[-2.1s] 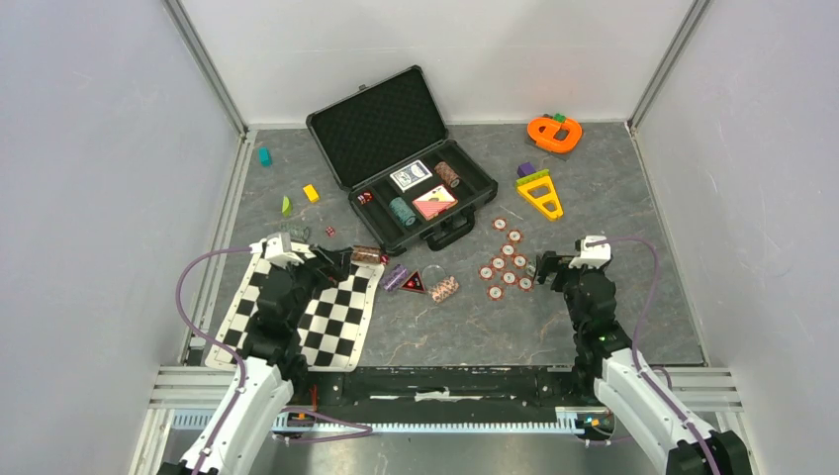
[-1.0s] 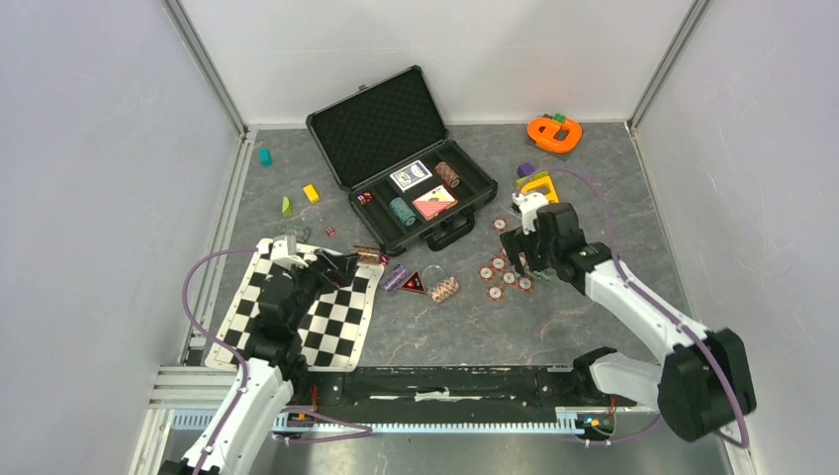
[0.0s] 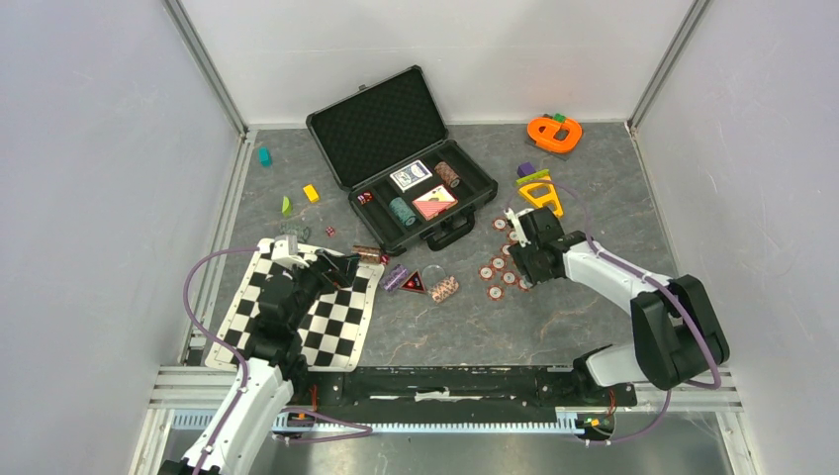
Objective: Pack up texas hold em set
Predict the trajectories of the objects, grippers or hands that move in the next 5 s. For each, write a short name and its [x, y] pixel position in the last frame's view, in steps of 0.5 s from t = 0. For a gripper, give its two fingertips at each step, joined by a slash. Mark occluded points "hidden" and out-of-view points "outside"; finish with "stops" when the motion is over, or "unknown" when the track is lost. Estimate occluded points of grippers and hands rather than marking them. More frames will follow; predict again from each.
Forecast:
dark green chip stack: hidden hidden [541, 263] [516, 234] [491, 206] [471, 185] [479, 202] [470, 197] [461, 189] [455, 183] [452, 179]
robot's right gripper: [531, 279]/[551, 269] [534, 269]/[554, 262] [536, 250]/[550, 245] [483, 182]/[496, 177] [465, 183]/[476, 177] [460, 178]/[471, 171] [469, 200]/[480, 193] [460, 194]/[471, 188] [453, 187]/[464, 181] [446, 179]/[457, 174] [438, 171]/[452, 165]

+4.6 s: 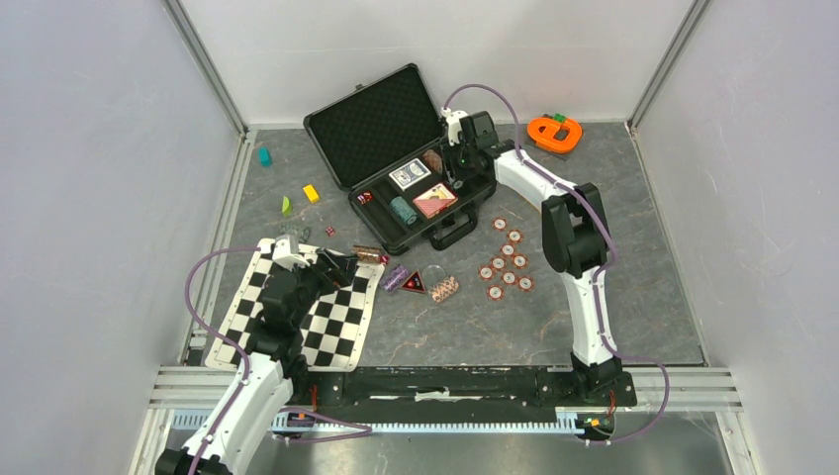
robot's left gripper: [329, 263]/[355, 256] [329, 263]/[355, 256] [329, 262]/[355, 255] [329, 263]/[355, 256] [329, 263]/[355, 256] [329, 264]/[355, 257] [328, 265]/[355, 257] [312, 265]/[340, 251] [309, 250]/[336, 234] [320, 235]/[340, 225] [327, 228]/[331, 226]
robot's right gripper: [444, 176]/[455, 172] [434, 172]/[452, 165] [443, 158]/[461, 150] [467, 186]/[467, 186] [459, 178]/[459, 178] [459, 184]/[459, 184] [470, 185]/[475, 184] [484, 195]/[517, 188] [499, 230]/[529, 226] [497, 242]/[526, 238] [496, 243]/[526, 238]

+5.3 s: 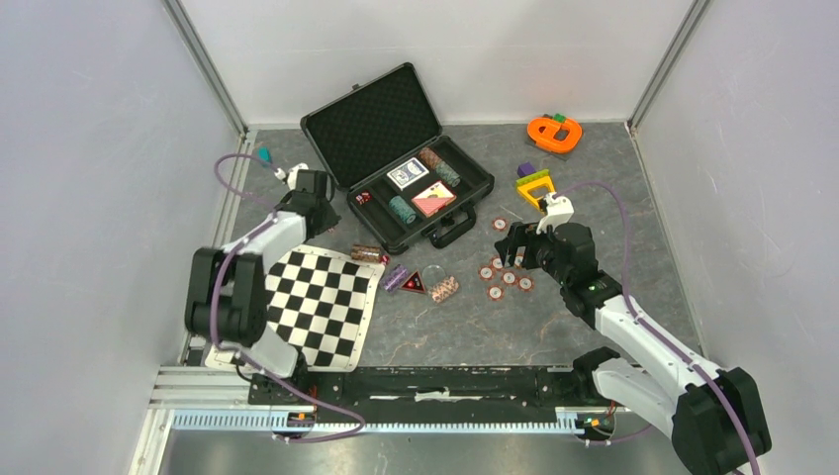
brown chip stack: [366, 255] [366, 255] [366, 255] [366, 255] [366, 255] [366, 255] [366, 253] [366, 248] [365, 248] [365, 247] [358, 236]
robot's left gripper: [326, 223]/[330, 221] [356, 188]/[360, 186] [370, 180]/[374, 179] [372, 183]/[390, 174] [348, 223]/[376, 205] [358, 257]/[372, 236] [358, 265]/[367, 242] [354, 257]/[360, 237] [348, 258]/[357, 238] [358, 251]/[365, 238] [342, 240]/[350, 226]

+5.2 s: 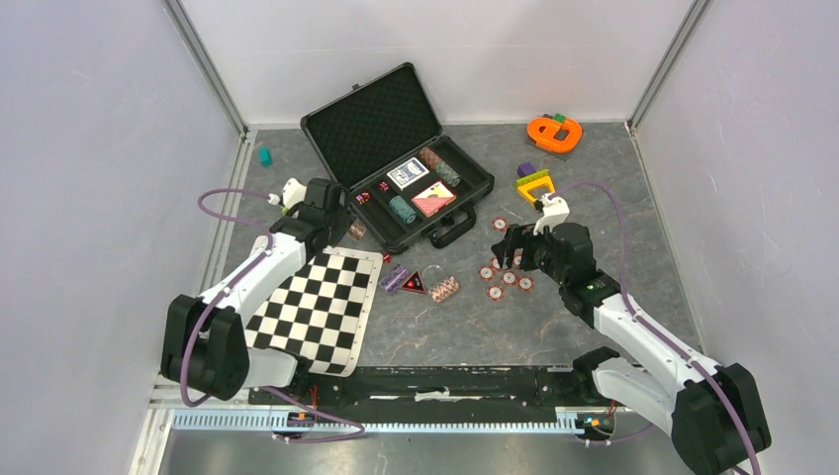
brown chip stack: [354, 230] [372, 202] [384, 189] [390, 191] [396, 199] stops
robot's left gripper: [341, 229]/[351, 216] [361, 180]/[372, 171] [380, 185]/[391, 177] [384, 191]/[396, 182] [390, 199]/[401, 190] [392, 202]/[404, 193] [386, 208]/[401, 199] [395, 196]/[398, 194] [403, 195]/[405, 194] [377, 185]/[394, 179] [382, 183]/[399, 181]

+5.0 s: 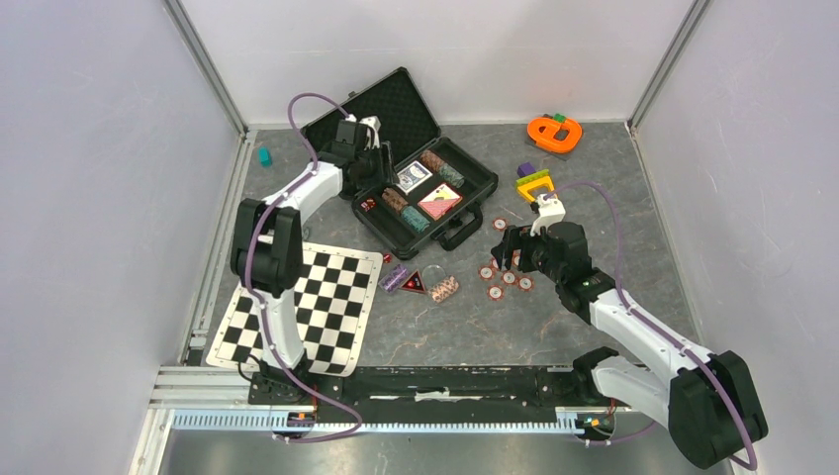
purple chip stack: [395, 277] [395, 277] [395, 277] [395, 277] [394, 277] [393, 279] [391, 280] [390, 278] [392, 263] [395, 242] hidden
robot's left gripper: [383, 184]/[400, 182] [393, 195]/[403, 194] [381, 196]/[410, 196] [347, 225]/[381, 225] [384, 260]/[407, 268] [393, 268]/[412, 275] [387, 270]/[404, 277] [384, 277]/[398, 282] [386, 251]/[401, 252] [385, 236]/[397, 227] [386, 229]/[395, 218]

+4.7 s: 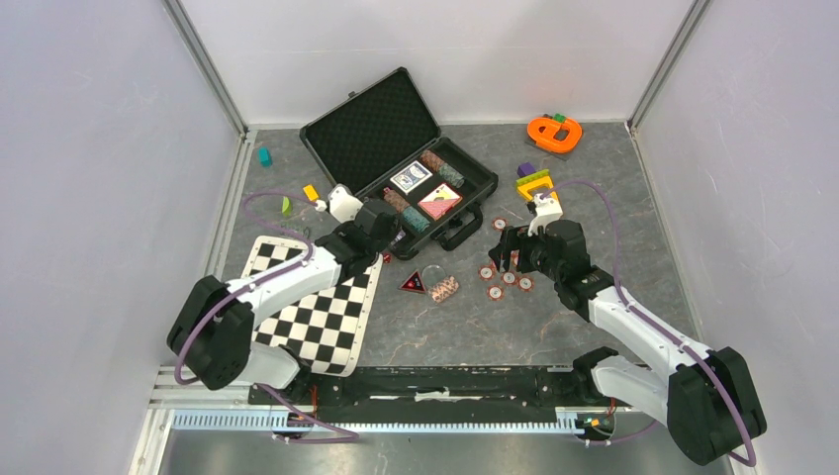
red and white chip stack: [444, 289] [444, 289] [444, 289] [444, 289] [444, 289] [444, 289] [444, 289] [444, 289] [444, 289] [435, 249] [393, 221]
robot's left gripper: [383, 230]/[393, 219] [390, 231]/[400, 220] [397, 233]/[406, 222] [394, 235]/[413, 216] [390, 224]/[400, 216] [421, 248]/[449, 255] [445, 272]/[465, 290] [439, 279]/[457, 296] [439, 284]/[449, 294] [432, 244]/[444, 248] [386, 213]/[398, 207]
robot's right gripper: [490, 252]/[519, 246] [490, 252]/[519, 246] [490, 252]/[519, 246] [490, 251]/[519, 245] [490, 251]/[519, 245] [491, 250]/[520, 245] [497, 245]/[528, 239] [505, 241]/[537, 237] stops

